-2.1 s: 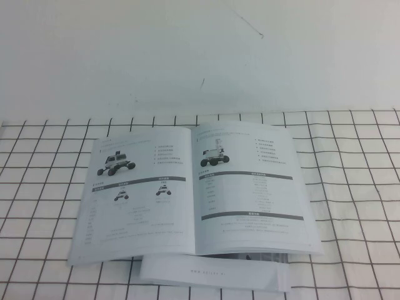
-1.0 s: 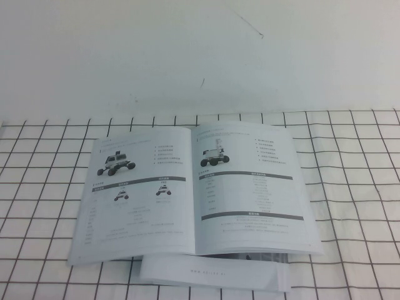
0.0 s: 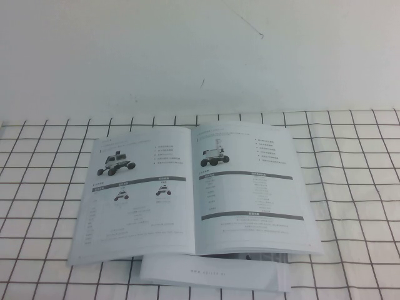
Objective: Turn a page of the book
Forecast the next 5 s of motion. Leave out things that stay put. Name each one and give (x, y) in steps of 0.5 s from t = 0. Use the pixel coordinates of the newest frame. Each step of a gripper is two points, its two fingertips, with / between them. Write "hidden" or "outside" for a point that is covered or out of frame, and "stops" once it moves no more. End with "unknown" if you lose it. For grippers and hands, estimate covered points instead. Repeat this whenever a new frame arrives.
robot's left gripper: outside outside outside outside outside outside outside outside (60, 160)/(60, 160) (118, 197)/(118, 197) (128, 228)/(128, 228)
robot's right gripper: outside outside outside outside outside outside outside outside outside (346, 209)/(355, 207) (305, 195)/(323, 193)

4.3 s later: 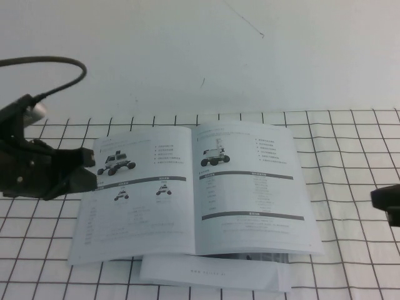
robot's left gripper: (95, 181)/(95, 181) (128, 218)/(128, 218) (128, 237)/(128, 237) stops
robot's right gripper: (378, 197)/(378, 197) (310, 197)/(328, 195) (299, 203)/(315, 201) (290, 212)/(306, 211) (275, 201)/(288, 202) (275, 193)/(287, 192) (288, 198)/(303, 195) (291, 204)/(307, 200) (281, 206)/(295, 204) (257, 198)/(268, 195) (260, 196)/(272, 189)

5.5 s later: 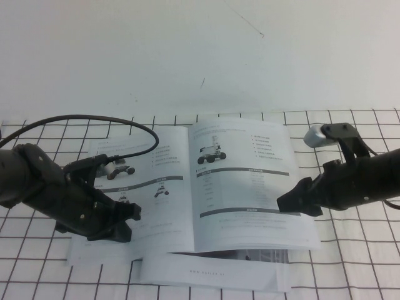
open white booklet: (193, 190) (193, 190) (193, 190) (192, 189) (183, 182) (186, 184) stops
robot's right gripper: (279, 204)/(294, 199) (285, 212)/(303, 209) (287, 202)/(305, 198) (282, 207)/(299, 204) (259, 193)/(273, 192) (247, 188)/(258, 186) (269, 174)/(284, 168) (278, 182)/(296, 176) (274, 192)/(291, 187) (255, 183)/(269, 179) (238, 188)/(250, 186)

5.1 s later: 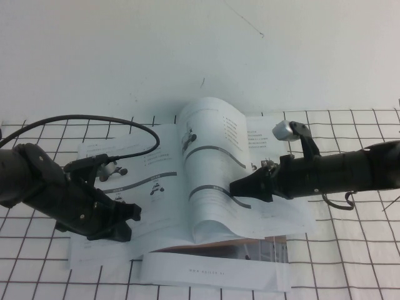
robot's left gripper: (128, 237)/(128, 237) (128, 237)/(128, 237) (127, 218)/(127, 218) (120, 125)/(120, 125) (124, 115)/(124, 115) (101, 103)/(101, 103) (14, 80)/(14, 80) outside outside outside (9, 289)/(9, 289)
robot's right gripper: (230, 189)/(242, 186) (181, 186)/(192, 179) (169, 191)/(179, 184) (166, 194)/(175, 187) (124, 215)/(131, 201) (149, 188)/(149, 185) (301, 36)/(301, 36) outside outside outside outside

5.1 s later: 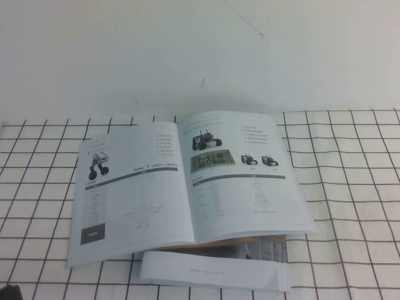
robot's left gripper: (10, 293)/(10, 293) outside outside outside outside outside outside outside outside stops

